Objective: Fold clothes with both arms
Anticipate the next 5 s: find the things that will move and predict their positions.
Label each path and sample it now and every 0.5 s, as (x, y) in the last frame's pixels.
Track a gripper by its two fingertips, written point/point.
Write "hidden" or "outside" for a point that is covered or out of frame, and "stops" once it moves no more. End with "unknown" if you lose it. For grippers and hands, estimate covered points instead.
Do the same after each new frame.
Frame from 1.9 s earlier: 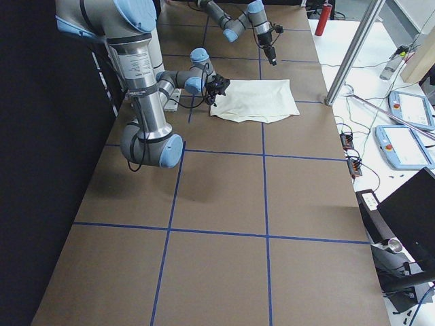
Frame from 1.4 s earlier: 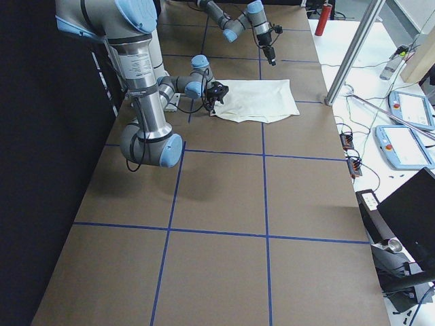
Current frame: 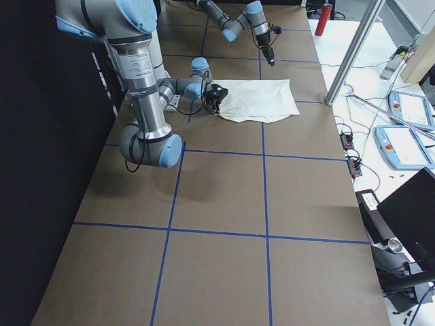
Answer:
cream white garment: (255, 101) (255, 101) (253, 101) (251, 101) (251, 102) (250, 102) (249, 102) (249, 102) (249, 102) (245, 99) (245, 99)
robot's left gripper: (271, 65)/(273, 66) (270, 64)/(273, 66) (264, 62)/(267, 63) (239, 69)/(242, 70) (218, 75)/(221, 77) (208, 78)/(212, 81) (205, 80)/(208, 83) (206, 81)/(208, 83) (208, 81)/(208, 82) (202, 74)/(202, 75) (201, 65)/(202, 65)
robot's right gripper: (219, 112)/(217, 113) (218, 110)/(218, 111) (217, 108)/(217, 108) (212, 106)/(211, 107) (211, 107)/(211, 107) (211, 107)/(211, 108) (211, 108)/(211, 108) (211, 107)/(211, 108) (211, 108)/(210, 108) (208, 104)/(207, 105) (210, 96)/(210, 97)

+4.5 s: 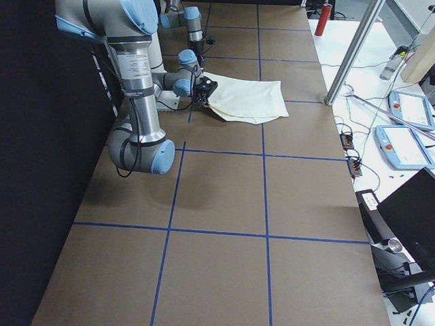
cream white garment: (245, 99) (246, 99) (247, 98) (249, 98) (252, 98) stops
robot's left gripper: (202, 74)/(202, 74) (202, 65)/(202, 65) (227, 63)/(227, 63) (244, 65)/(245, 65) (255, 69)/(256, 69) (264, 73)/(265, 73) (269, 69)/(271, 70) (263, 68)/(263, 69) (258, 73)/(258, 73) (251, 79)/(251, 79) (240, 81)/(240, 81)
robot's right gripper: (208, 104)/(207, 104) (211, 96)/(210, 96) (233, 94)/(233, 94) (244, 98)/(244, 98) (251, 101)/(250, 101) (258, 104)/(258, 104) (261, 106)/(261, 106) stops

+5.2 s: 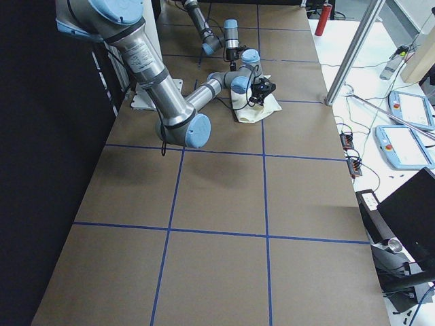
robot's left gripper: (235, 83)/(235, 83) (221, 84)/(221, 84) (216, 78)/(216, 78) (231, 79)/(231, 79) (239, 85)/(239, 85) (241, 86)/(241, 86) (237, 82)/(237, 82) (231, 74)/(231, 74) (241, 57)/(241, 57) (250, 30)/(250, 30) (255, 6)/(255, 6)
robot's right gripper: (263, 105)/(262, 105) (263, 105)/(262, 105) (267, 100)/(264, 103) (276, 89)/(265, 98) (269, 93)/(257, 102) (267, 94)/(256, 104) (269, 94)/(258, 104) (270, 95)/(259, 105) (266, 108)/(257, 120) (263, 132)/(256, 147) (254, 170)/(252, 190)

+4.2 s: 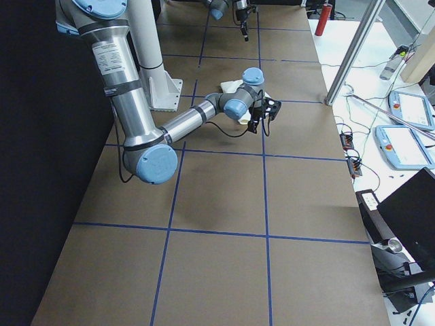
robot's left gripper: (247, 43)/(247, 43) (253, 18)/(253, 18) outside/(254, 0) outside outside outside outside outside outside outside outside
robot's right gripper: (264, 118)/(256, 132) (262, 148)/(257, 166) (241, 189)/(240, 212) (230, 201)/(228, 225) (228, 202)/(227, 225) (229, 204)/(227, 228) (231, 201)/(230, 224) stops

